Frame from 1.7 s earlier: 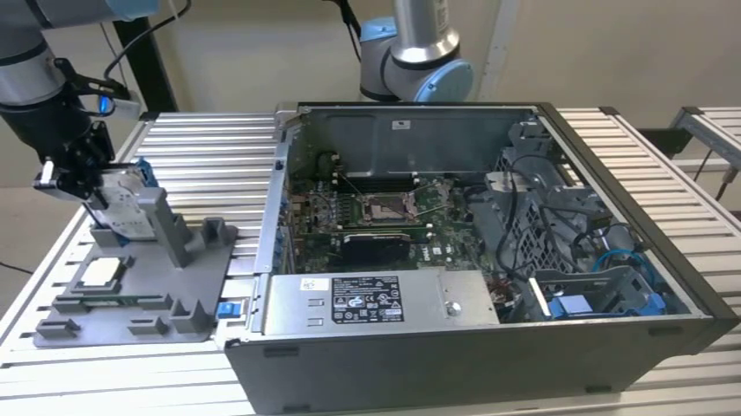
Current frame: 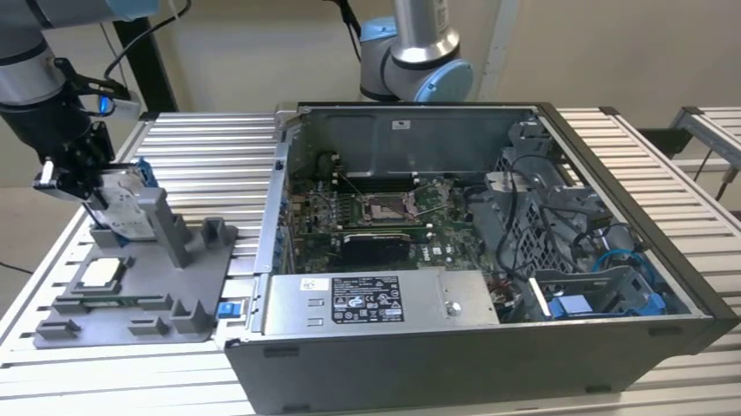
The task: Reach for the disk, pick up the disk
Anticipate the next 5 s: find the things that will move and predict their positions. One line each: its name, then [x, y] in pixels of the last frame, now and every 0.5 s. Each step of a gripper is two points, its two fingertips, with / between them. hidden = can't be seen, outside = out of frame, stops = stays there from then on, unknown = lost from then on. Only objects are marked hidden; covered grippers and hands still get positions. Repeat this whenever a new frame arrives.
hard disk in blue caddy: [127, 205] [127, 203] [125, 201] [123, 199] [121, 196] [119, 193] [117, 191] [115, 188] [114, 186] [111, 180] [106, 172]
gripper: [104, 202]/[104, 202] [104, 201]/[104, 201] [102, 198]/[102, 198] [101, 197]/[101, 197] [100, 196]/[100, 196] [95, 191]/[95, 191] [91, 188]/[91, 188] [89, 184]/[89, 184] [88, 182]/[88, 182] [85, 178]/[85, 178] [79, 169]/[79, 169]

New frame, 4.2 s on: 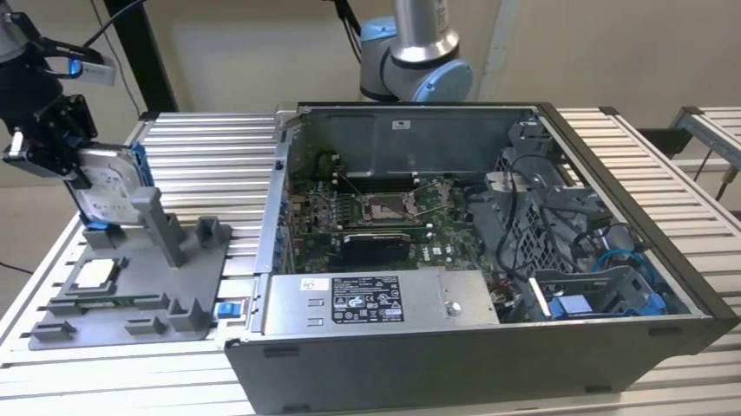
hard disk in blue caddy: [113, 185] [109, 177] [104, 168] [99, 160] [95, 152] [91, 144] [88, 139] [83, 131] [80, 123] stops
gripper: [88, 182]/[88, 182] [83, 175]/[83, 175] [77, 166]/[77, 166] [70, 156]/[70, 156] [64, 147]/[64, 147] [62, 143]/[62, 143] [62, 139]/[62, 139] [56, 130]/[56, 130] [50, 120]/[50, 120] stops

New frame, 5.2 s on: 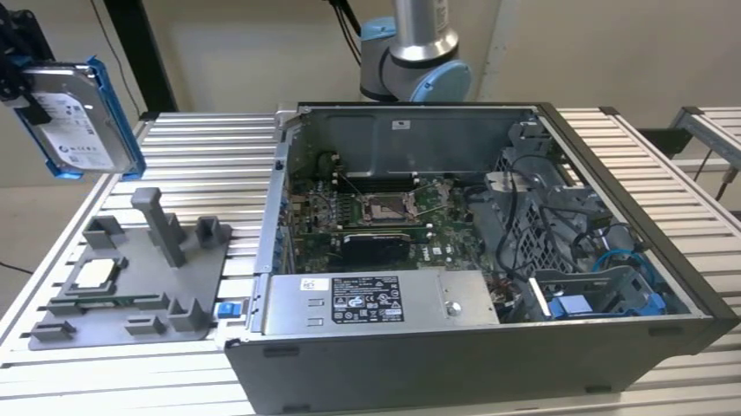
hard disk in blue caddy: [78, 119] [74, 113] [71, 106] [65, 97] [61, 90] [57, 82] [53, 74] [50, 69] [47, 63] [44, 58] [41, 53]
gripper: [48, 117]/[48, 117] [45, 111]/[45, 111] [40, 104]/[40, 104] [35, 96]/[35, 96] [31, 89]/[31, 89] [27, 82]/[27, 82] [22, 75]/[22, 75] [17, 67]/[17, 67] [12, 59]/[12, 59] [7, 51]/[7, 51] [6, 49]/[6, 49]

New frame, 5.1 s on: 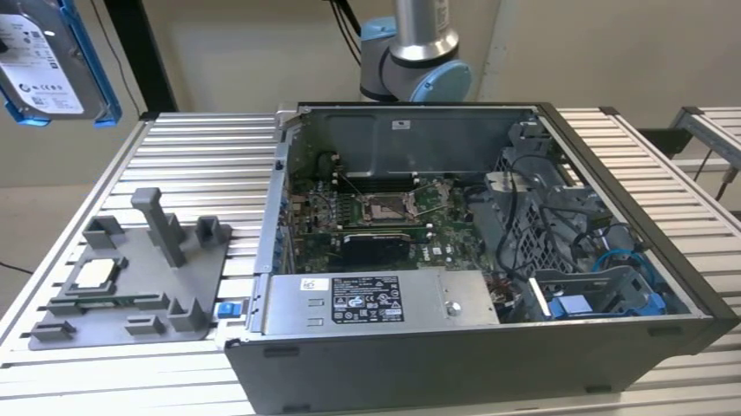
hard disk in blue caddy: [41, 52] [41, 52] [43, 52] [48, 52] [58, 52] [69, 52] [80, 52] [92, 52] [105, 52] [118, 52] [131, 52]
gripper: [6, 49]/[6, 49] [6, 49]/[6, 49] [7, 49]/[7, 49] [14, 49]/[14, 49] [24, 49]/[24, 49] [35, 48]/[35, 48] [46, 48]/[46, 48] [58, 48]/[58, 48] [72, 48]/[72, 48] [86, 48]/[86, 48] [99, 48]/[99, 48]

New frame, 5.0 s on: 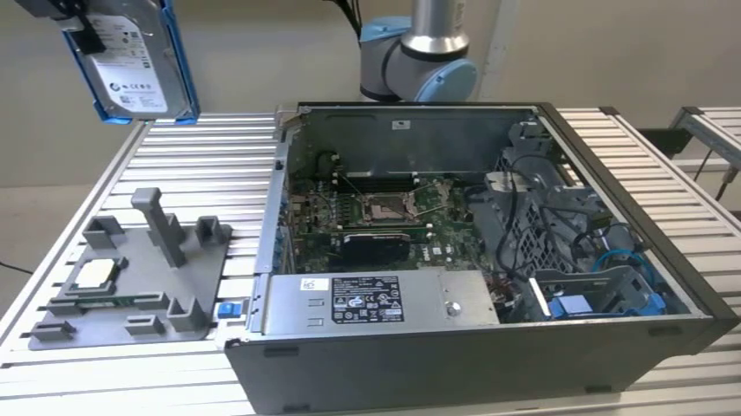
hard disk in blue caddy: [131, 52] [143, 52] [155, 52] [167, 52] [178, 52] [189, 52] [199, 52] [211, 52] [222, 52] [233, 52] [244, 52]
gripper: [99, 48]/[99, 48] [112, 48]/[112, 48] [124, 48]/[124, 48] [137, 48]/[137, 48] [148, 48]/[148, 48] [160, 48]/[160, 48] [171, 48]/[171, 48] [183, 48]/[183, 48] [194, 47]/[194, 47] [206, 47]/[206, 47] [217, 47]/[217, 47]

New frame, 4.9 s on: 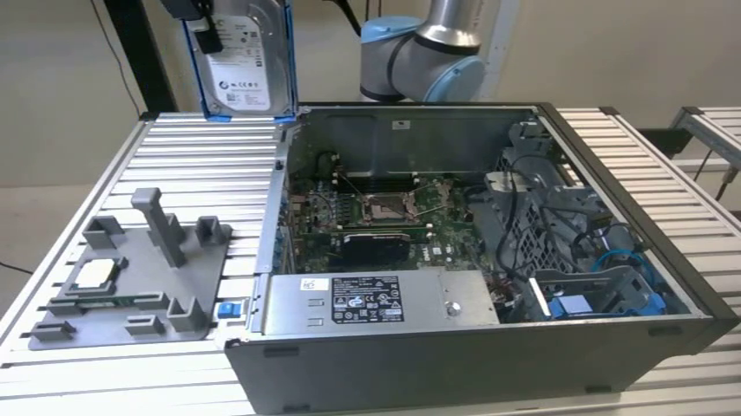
hard disk in blue caddy: [242, 52] [254, 52] [266, 52] [278, 52] [291, 51] [304, 51] [317, 51] [333, 51] [348, 51] [359, 51] [364, 51]
gripper: [215, 47]/[215, 47] [226, 47]/[226, 47] [238, 47]/[238, 47] [249, 47]/[249, 47] [261, 47]/[261, 47] [275, 47]/[275, 47] [290, 47]/[290, 47] [307, 47]/[307, 47] [322, 47]/[322, 47] [335, 47]/[335, 47] [337, 47]/[337, 47]

